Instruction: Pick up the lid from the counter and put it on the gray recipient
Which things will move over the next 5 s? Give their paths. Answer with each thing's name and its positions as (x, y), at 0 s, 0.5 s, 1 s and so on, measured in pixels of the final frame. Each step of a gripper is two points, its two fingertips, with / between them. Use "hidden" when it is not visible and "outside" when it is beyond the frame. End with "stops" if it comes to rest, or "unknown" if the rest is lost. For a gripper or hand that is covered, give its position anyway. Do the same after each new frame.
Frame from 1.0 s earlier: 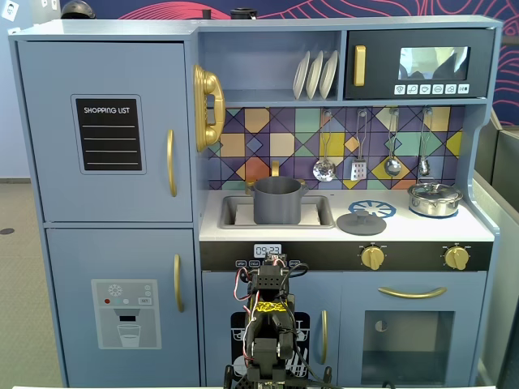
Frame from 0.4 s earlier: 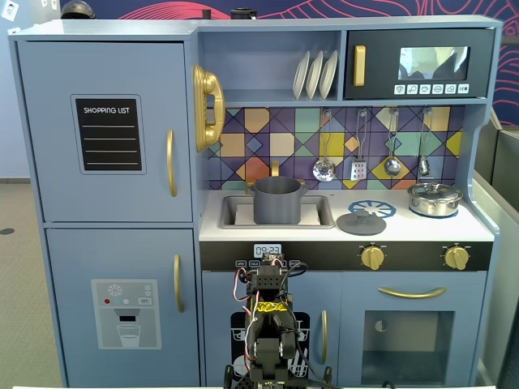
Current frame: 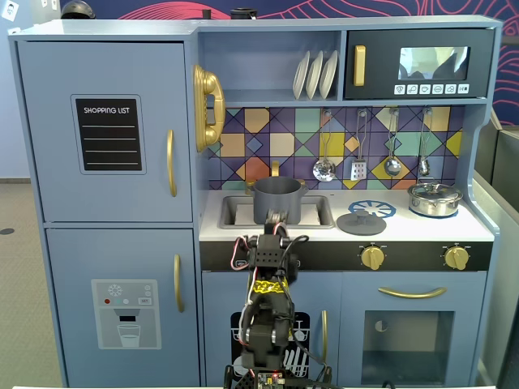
gray pot lid: (362, 223) (362, 223) (362, 223) (362, 223) (362, 223) (361, 221) (360, 210) (335, 181) (297, 174) (282, 178) (279, 182)
black robot gripper: (272, 246)/(278, 246) (315, 215)/(336, 216) (339, 216)/(360, 216) (352, 217)/(373, 220) (356, 215)/(374, 218) (357, 213)/(366, 214) (353, 202)/(362, 204) (329, 172)/(338, 174) (291, 166)/(301, 166) (277, 170)/(287, 170) (274, 174)/(284, 174)

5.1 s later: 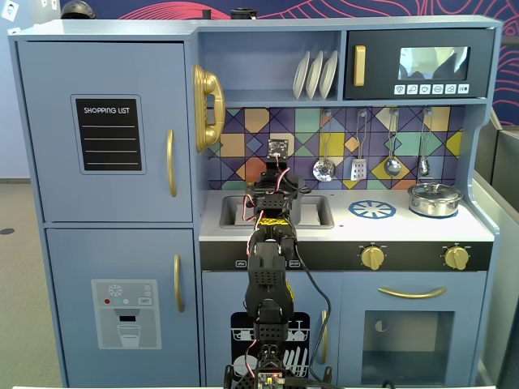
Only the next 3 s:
black robot gripper: (274, 175)/(284, 175) (271, 176)/(289, 176) (270, 177)/(288, 177) (267, 206)/(281, 206) (269, 257)/(276, 257) (270, 280)/(275, 280) (270, 283)/(274, 283)

